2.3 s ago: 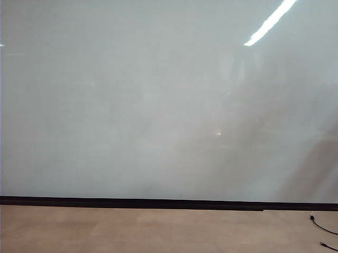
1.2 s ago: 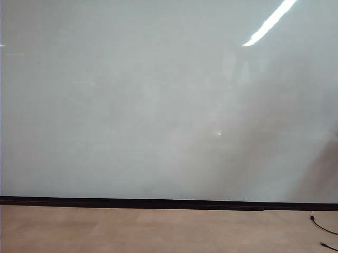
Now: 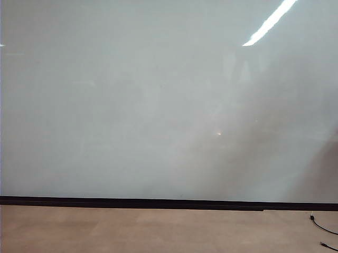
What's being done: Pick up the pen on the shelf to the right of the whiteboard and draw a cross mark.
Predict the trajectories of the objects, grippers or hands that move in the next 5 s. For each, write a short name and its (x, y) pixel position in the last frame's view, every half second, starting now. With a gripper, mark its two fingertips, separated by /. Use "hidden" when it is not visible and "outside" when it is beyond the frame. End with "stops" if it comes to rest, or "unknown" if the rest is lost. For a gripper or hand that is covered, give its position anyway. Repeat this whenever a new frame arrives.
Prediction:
white marker pen with black tip: hidden hidden hidden hidden hidden hidden hidden hidden hidden (242, 58) (192, 65)
robot's right gripper: outside outside outside outside outside outside outside outside outside (259, 41)/(262, 41) (199, 60)/(202, 60)

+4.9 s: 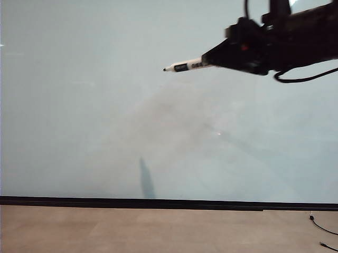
white marker pen with black tip: (194, 64) (183, 62) (169, 53) (164, 56) (164, 60) (167, 66) (174, 76) (182, 86) (184, 88) (192, 97) (183, 91)
robot's right gripper: (209, 52)/(212, 52) (193, 62)/(195, 63) (176, 52)/(178, 54) (171, 53)/(174, 54) (173, 54)/(176, 56) (177, 63)/(180, 64) (184, 73)/(186, 75) (193, 82)/(195, 83) (195, 84)/(197, 85) (204, 96)/(206, 97) (198, 77)/(201, 79)

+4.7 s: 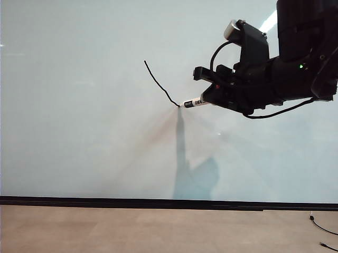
white marker pen with black tip: (197, 102) (172, 81) (154, 83) (155, 91) (157, 93) (160, 88) (165, 81) (174, 74) (185, 65) (197, 53) (207, 39)
robot's right gripper: (206, 97)/(209, 98) (183, 73)/(186, 74) (158, 76)/(161, 77) (159, 84)/(162, 84) (165, 86)/(167, 86) (166, 81)/(169, 81) (171, 73)/(174, 73) (181, 65)/(183, 65) (191, 55)/(194, 55) (205, 41)/(208, 40) (202, 28)/(205, 28)

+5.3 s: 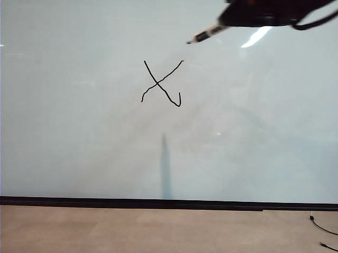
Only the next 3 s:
white marker pen with black tip: (213, 31) (276, 45) (302, 51) (316, 68) (337, 81) hidden hidden
robot's right gripper: (222, 14)/(225, 14) (292, 16)/(296, 16) (329, 19)/(332, 20) outside outside outside outside

